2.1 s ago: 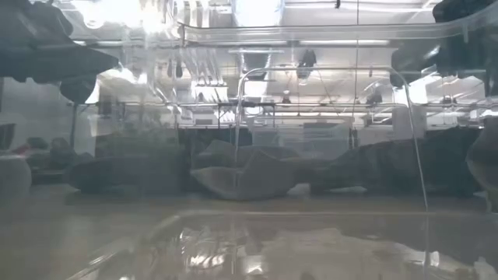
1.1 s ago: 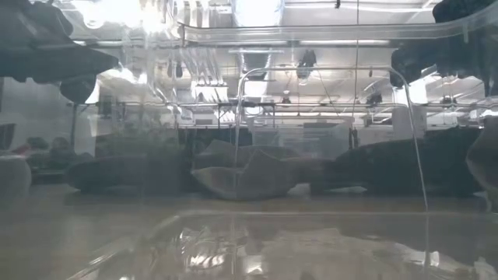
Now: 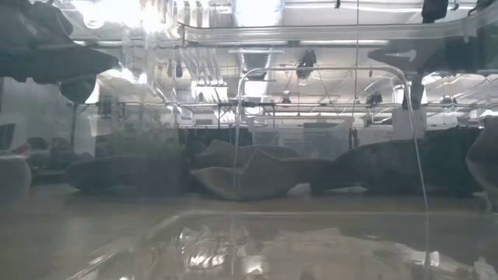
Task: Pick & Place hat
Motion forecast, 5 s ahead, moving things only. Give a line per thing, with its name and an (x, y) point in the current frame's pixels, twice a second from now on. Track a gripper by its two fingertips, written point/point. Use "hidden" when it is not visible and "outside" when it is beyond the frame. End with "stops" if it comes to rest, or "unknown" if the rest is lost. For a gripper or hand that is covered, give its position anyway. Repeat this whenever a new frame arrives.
gray cap: (255, 172) (255, 172) (255, 172) (255, 172) (255, 172) (255, 172) (256, 173) (254, 168) (249, 142) (262, 116) (272, 90)
robot's right gripper: (367, 62)/(367, 62) (326, 61)/(326, 62) (278, 102)/(279, 107) (262, 149)/(260, 148) (266, 160)/(265, 157) (264, 158)/(263, 156) (266, 164)/(265, 163) (273, 158)/(273, 158) (265, 110)/(265, 110) (278, 78)/(278, 78) (280, 49)/(280, 49)

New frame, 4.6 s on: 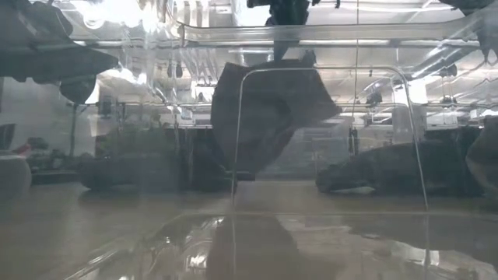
gray cap: (266, 111) (274, 85) (279, 72) (283, 95) (288, 119) (294, 147) (296, 152) stops
robot's right gripper: (276, 70)/(276, 70) (282, 45)/(282, 45) (287, 36)/(287, 36) (289, 45)/(289, 45) (286, 47)/(286, 47) (289, 44)/(292, 50) (306, 83)/(308, 89) (323, 120)/(326, 115) (334, 137)/(336, 129) (327, 144)/(331, 137) (324, 148)/(327, 144)

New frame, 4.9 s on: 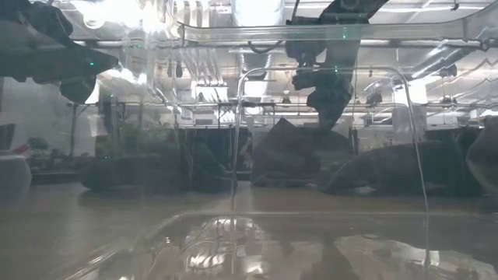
gray cap: (297, 154) (296, 151) (283, 114) (272, 75) (293, 89) (291, 131) (286, 157) stops
robot's right gripper: (324, 145)/(328, 140) (330, 151)/(330, 151) (307, 100)/(307, 100) (299, 59)/(299, 59) (314, 78)/(314, 77) (312, 108)/(312, 107) (308, 107)/(310, 103) (288, 76)/(293, 77) (287, 53)/(291, 61) (336, 19)/(334, 43) (394, 15)/(383, 47)

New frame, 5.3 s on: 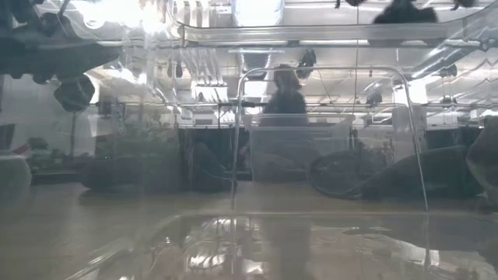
dark gray cap: (486, 157) (486, 157) (486, 157) (486, 157) (487, 155) (488, 133) (485, 85) (482, 37) (415, 50) (348, 62) (296, 75)
robot's right gripper: (470, 26)/(442, 62) outside outside outside outside outside outside outside (458, 38)/(457, 39) (373, 58)/(373, 58) (316, 68)/(316, 68)

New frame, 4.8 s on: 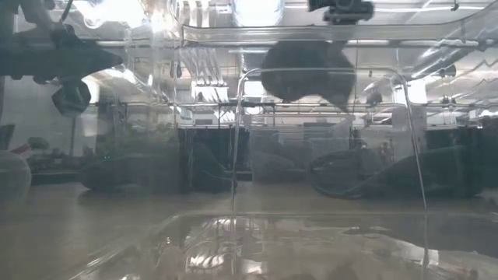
dark gray cap: (308, 72) (284, 82) (286, 101) (285, 114) (288, 143) stops
robot's left gripper: (119, 60)/(119, 60) (119, 60)/(119, 60) (119, 60)/(119, 60) (119, 60)/(119, 60) (119, 61)/(119, 61) (119, 57)/(116, 39) (110, 44)/(107, 18) (81, 71)/(78, 48) (35, 116)/(20, 91) outside outside
robot's right gripper: (334, 65)/(334, 65) (308, 79)/(308, 79) (309, 95)/(309, 95) (306, 102)/(306, 101) (307, 97)/(308, 95) (281, 68)/(285, 75) (269, 53)/(272, 63) (262, 45)/(264, 56) (252, 37)/(255, 48) (247, 35)/(250, 46) (247, 35)/(250, 46)

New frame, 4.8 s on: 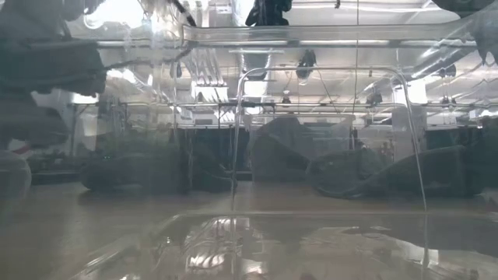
beige cap: (11, 179) (13, 181) (19, 153) (37, 99) (60, 69) (82, 56) (101, 47) (110, 44) (115, 44) (132, 51) (173, 42)
robot's left gripper: outside outside outside outside (47, 53)/(47, 52) (94, 31)/(94, 30) (112, 13)/(112, 12) outside (125, 1)/(125, 1) outside outside
robot's right gripper: (247, 35)/(250, 46) (247, 36)/(249, 45) (247, 36)/(249, 45) (240, 31)/(244, 43) (213, 19)/(221, 41) (183, 21)/(190, 46) (173, 10)/(180, 37) (172, 13)/(180, 39) (175, 20)/(175, 21) (178, 25)/(178, 25) (207, 31)/(207, 31)

